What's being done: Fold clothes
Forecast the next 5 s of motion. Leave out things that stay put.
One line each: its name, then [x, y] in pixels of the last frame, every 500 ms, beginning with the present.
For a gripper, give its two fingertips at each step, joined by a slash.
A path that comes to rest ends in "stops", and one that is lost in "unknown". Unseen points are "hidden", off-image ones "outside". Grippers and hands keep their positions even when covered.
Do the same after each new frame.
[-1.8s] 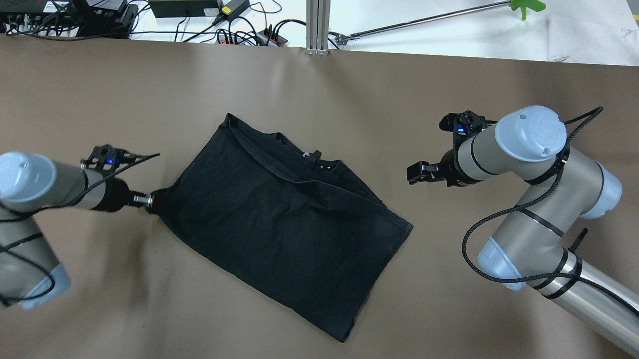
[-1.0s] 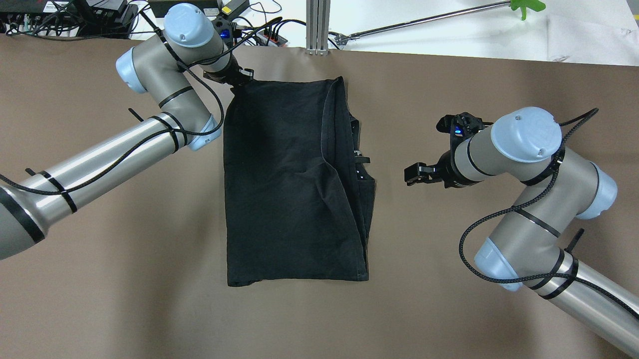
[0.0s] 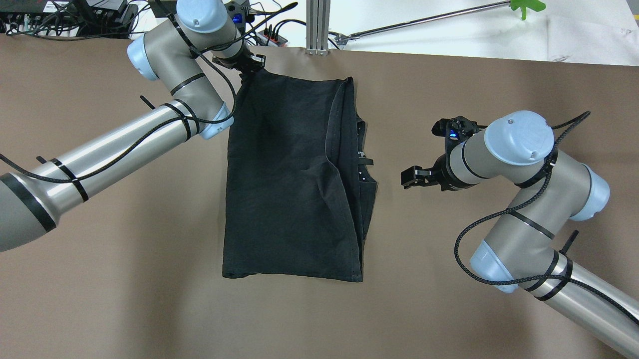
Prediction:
black shirt: [298, 178] [297, 178] [297, 178] [297, 178] [297, 178] [297, 178] [297, 178] [297, 178] [301, 182] [308, 189] [310, 190]
robot's left gripper: [246, 71]/[252, 72] [211, 47]/[240, 49] [206, 48]/[236, 50] [205, 48]/[236, 50] [202, 51]/[232, 53] stops
robot's right gripper: [406, 185]/[440, 187] [383, 167]/[416, 172] [345, 159]/[373, 167] [331, 180]/[347, 184] [335, 186]/[342, 188] [335, 184]/[351, 185] [339, 187]/[353, 188] [342, 188]/[346, 189] [348, 191]/[349, 191] [375, 206]/[376, 206] [368, 201]/[377, 201]

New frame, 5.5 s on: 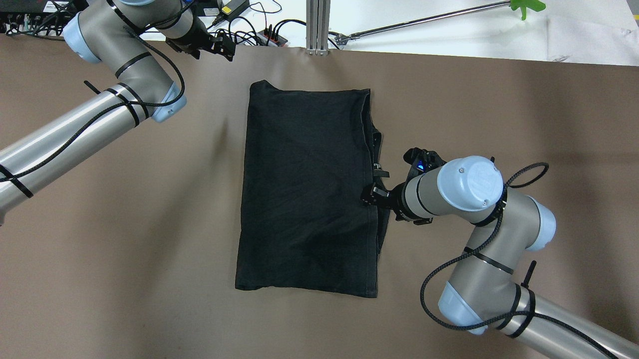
robot's left gripper: [201, 57]/[231, 59] [199, 58]/[230, 60] [197, 61]/[227, 63] [197, 63]/[227, 65] [197, 63]/[227, 66] [198, 63]/[228, 65] [198, 63]/[228, 66] [199, 63]/[229, 64] [205, 122]/[235, 115] [197, 214]/[226, 202] [219, 267]/[246, 248]
robot's right gripper: [366, 202]/[396, 216] [359, 234]/[384, 253] [364, 248]/[388, 265] [362, 245]/[383, 259] [361, 244]/[380, 257] [366, 248]/[372, 252] [365, 249]/[367, 250] [359, 245]/[360, 246] stops

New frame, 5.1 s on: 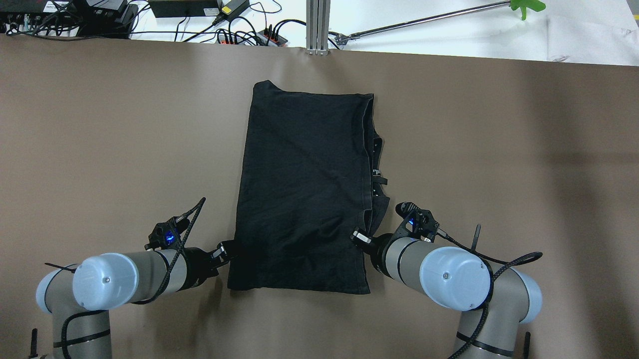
black shirt: [306, 192] [306, 192] [306, 192] [307, 192] [310, 200] [313, 241] [310, 231] [307, 203] [305, 197] [307, 189] [310, 184]
robot's left gripper: [220, 270]/[246, 251] [220, 276]/[247, 258] [236, 273]/[252, 262] [246, 264]/[247, 264] [253, 264]/[253, 264] [239, 291]/[239, 290] [237, 248]/[238, 248] [231, 189]/[232, 189] [243, 149]/[244, 149] [257, 131]/[259, 130] [248, 109]/[273, 96]
robot's right gripper: [358, 242]/[360, 243] [359, 242]/[360, 243] [359, 242]/[360, 243] [359, 242]/[360, 243] [363, 246]/[364, 248] [373, 301]/[375, 302] [377, 285]/[378, 286] [372, 238]/[373, 239] [366, 198]/[367, 199] [366, 173]/[368, 174] [356, 147]/[375, 157]

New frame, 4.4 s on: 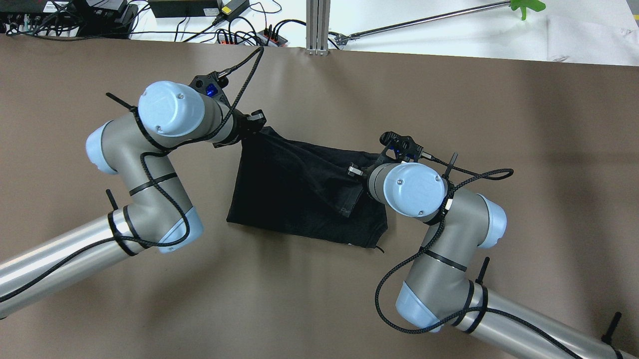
black shirt: [307, 190] [310, 184] [310, 184] [310, 184] [310, 184] [312, 176] stops
metal reacher tool: [431, 19] [431, 19] [431, 19] [414, 19] [368, 21] [368, 12] [369, 12] [382, 4] hidden hidden hidden
robot's left gripper: [254, 134]/[255, 133] [254, 112]/[272, 103] [238, 104]/[269, 88] [235, 106]/[265, 90] [232, 107]/[263, 91] [232, 107]/[263, 92] [234, 116]/[265, 100] [267, 143]/[286, 136] [274, 122]/[274, 122] [249, 84]/[250, 84] [178, 63]/[198, 60]
robot's right gripper: [365, 178]/[366, 178] [363, 151]/[375, 157] [327, 165]/[359, 180] [314, 208]/[320, 210] [327, 197]/[327, 197] [348, 146]/[349, 146] [379, 86]/[382, 87] [363, 76]/[388, 87] [366, 88]/[397, 98] [369, 94]/[400, 102] [411, 112]/[444, 113]

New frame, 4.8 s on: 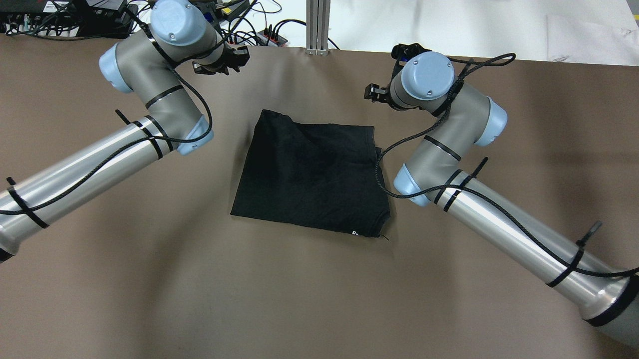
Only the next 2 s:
robot's left gripper: [226, 71]/[236, 69] [100, 47]/[136, 50] outside outside outside
robot's right gripper: [377, 99]/[409, 106] [468, 124]/[504, 119] [631, 119]/outside outside outside

